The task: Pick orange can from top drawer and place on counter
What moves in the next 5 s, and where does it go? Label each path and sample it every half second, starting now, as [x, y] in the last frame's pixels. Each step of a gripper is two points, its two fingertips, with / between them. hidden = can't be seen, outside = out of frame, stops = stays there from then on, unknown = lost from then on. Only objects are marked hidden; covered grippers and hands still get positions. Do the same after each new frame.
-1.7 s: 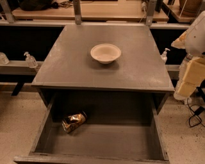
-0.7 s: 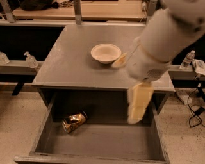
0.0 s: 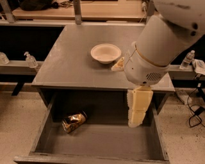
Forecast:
dented orange can: [74, 122] [74, 122] [74, 122] [74, 122] [74, 122] [74, 122] [74, 122] [74, 122] [74, 122] [76, 121] [83, 121]
robot gripper with yellow fingers: [112, 70]/[133, 126] [93, 79]/[111, 131] [75, 88]/[90, 135] [63, 95]/[75, 138] [61, 100]/[73, 137] [58, 106]/[72, 138] [62, 110]/[74, 141] [65, 114]/[74, 141] [66, 119]/[72, 137] [66, 121]/[71, 134] [73, 122]/[78, 135]

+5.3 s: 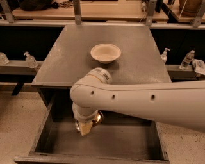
dented orange can: [89, 121] [94, 120] [96, 119] [97, 119] [100, 119] [107, 112] [113, 102] [122, 83] stops
robot gripper with yellow fingers: [79, 122]/[84, 135] [83, 120]/[88, 135] [85, 119]/[90, 135] [85, 118]/[90, 135] [87, 118]/[92, 135] [94, 112]/[99, 128] [101, 101]/[106, 117] [110, 82]/[116, 97] [110, 82]/[116, 98] stops

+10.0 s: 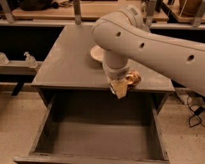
dented orange can: [126, 82] [123, 81] [122, 80] [122, 96] [114, 142] [113, 143] [116, 143] stops
robot gripper with yellow fingers: [113, 83]/[120, 98] [113, 81]/[119, 95] [114, 77]/[121, 92] [123, 54]/[127, 59] [127, 41]/[129, 44] [126, 41]/[128, 44] [125, 42]/[128, 44] [118, 28]/[136, 52] [114, 18]/[141, 56] [108, 30]/[139, 71] [101, 42]/[137, 86]

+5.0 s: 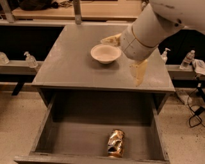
dented orange can: [116, 143] [116, 143] [116, 143] [116, 143] [116, 143] [116, 143] [116, 143] [116, 142] [120, 135] [122, 110] [125, 85]
robot gripper with yellow fingers: [101, 42]/[137, 86] [98, 65]/[137, 102] [101, 104]/[148, 132] [97, 110]/[144, 134] [91, 130]/[137, 147] [96, 145]/[134, 156] [99, 151]/[128, 159] [103, 148]/[125, 155] [106, 141]/[129, 147] [108, 116]/[133, 122] [111, 92]/[136, 97]

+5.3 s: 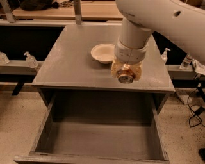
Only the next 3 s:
dented orange can: [127, 69] [129, 73] [130, 74] [131, 74] [130, 74] [128, 73] [128, 73]
robot gripper with yellow fingers: [113, 76]/[138, 80] [117, 78]/[139, 83] [118, 79]/[139, 85] [108, 73]/[148, 84] [108, 68]/[153, 82] [112, 63]/[157, 79] [117, 56]/[161, 76]

